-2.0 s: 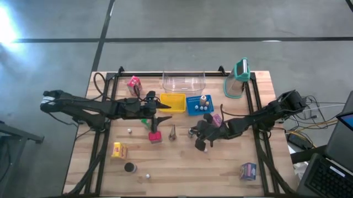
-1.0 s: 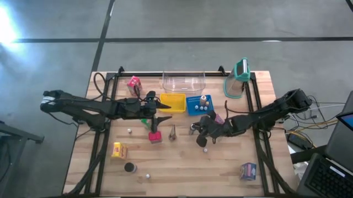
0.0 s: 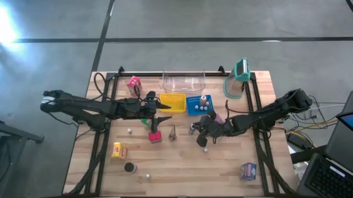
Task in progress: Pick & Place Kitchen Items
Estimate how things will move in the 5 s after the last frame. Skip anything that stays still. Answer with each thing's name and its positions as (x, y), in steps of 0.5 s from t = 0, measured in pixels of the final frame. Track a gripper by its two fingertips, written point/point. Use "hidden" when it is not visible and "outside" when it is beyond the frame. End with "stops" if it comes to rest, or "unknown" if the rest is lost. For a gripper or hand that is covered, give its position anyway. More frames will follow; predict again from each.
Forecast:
small dark bottle with white cap: (191, 130) (191, 128) (192, 124) (193, 116) (194, 107) (194, 104) (195, 103) stops
robot's right gripper: (192, 125)/(192, 124) (192, 124)/(192, 123) (194, 120)/(194, 120) (195, 115)/(195, 114) (196, 102)/(196, 101) (195, 97)/(196, 96) (194, 96)/(195, 96) (194, 96)/(195, 95) (195, 96)/(195, 96) (194, 97)/(196, 94) (198, 95)/(199, 92)

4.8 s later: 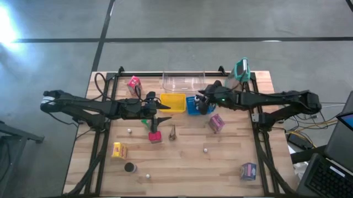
robot's right gripper: (196, 95)/(198, 92) (201, 101)/(201, 99) (200, 119)/(200, 116) (207, 141)/(207, 139) (207, 152)/(208, 149) (208, 153)/(208, 151) (206, 154)/(206, 150) stops

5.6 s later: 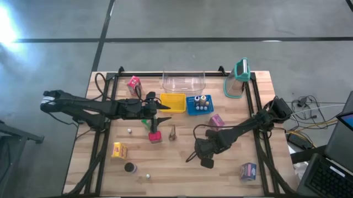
robot's right gripper: (203, 153)/(203, 150) (202, 154)/(203, 150) (202, 153)/(203, 151) (199, 140)/(199, 138) (194, 113)/(195, 111) (193, 108)/(194, 106) (195, 109)/(196, 107) (198, 110)/(199, 108) (198, 111)/(200, 108) (197, 111)/(199, 107) (195, 110)/(196, 107)

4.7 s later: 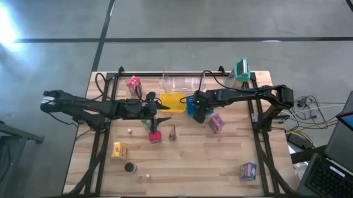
robot's left gripper: (170, 108)/(171, 117) (170, 108)/(171, 117) (170, 108)/(171, 117) (170, 108)/(171, 117) (170, 109)/(171, 118) (168, 115)/(168, 123) (158, 143)/(157, 153) (137, 124)/(140, 133) (121, 117)/(127, 123) (122, 121)/(126, 127) (127, 125)/(131, 132)
robot's right gripper: (197, 110)/(199, 107) (194, 111)/(195, 109) (197, 122)/(198, 119) (218, 112)/(218, 112) (233, 102)/(233, 102) (237, 101)/(237, 101) stops

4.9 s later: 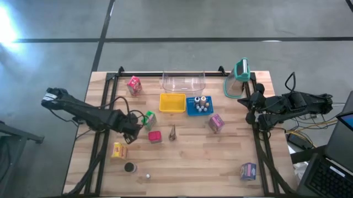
small white shaker: hidden hidden hidden hidden hidden hidden hidden (142, 133) (159, 139) (177, 145) hidden
robot's left gripper: (127, 125)/(131, 132) (126, 126)/(130, 132) (128, 126)/(132, 132) (128, 128)/(131, 132) (128, 129)/(130, 132) (129, 129)/(130, 132) (133, 130)/(134, 133) (141, 131)/(142, 133) (161, 137)/(161, 140) (177, 143)/(176, 146) (181, 140)/(181, 143)

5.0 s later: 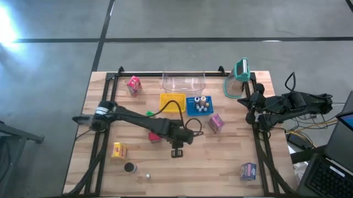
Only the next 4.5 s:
robot's left gripper: (181, 140)/(181, 143) (183, 142)/(183, 145) (183, 142)/(183, 145) (183, 143)/(183, 146) (182, 143)/(182, 147) (182, 140)/(181, 146) (177, 126)/(177, 132) (161, 123)/(163, 129) (154, 122)/(155, 128) (149, 122)/(150, 127)
robot's right gripper: (237, 101)/(237, 101) (237, 101)/(237, 101) (237, 101)/(237, 101) (237, 101)/(237, 101) (237, 101)/(237, 101) (237, 101)/(237, 101) (237, 101)/(237, 101) (224, 104)/(224, 104) (200, 121)/(200, 118) (187, 142)/(188, 136)

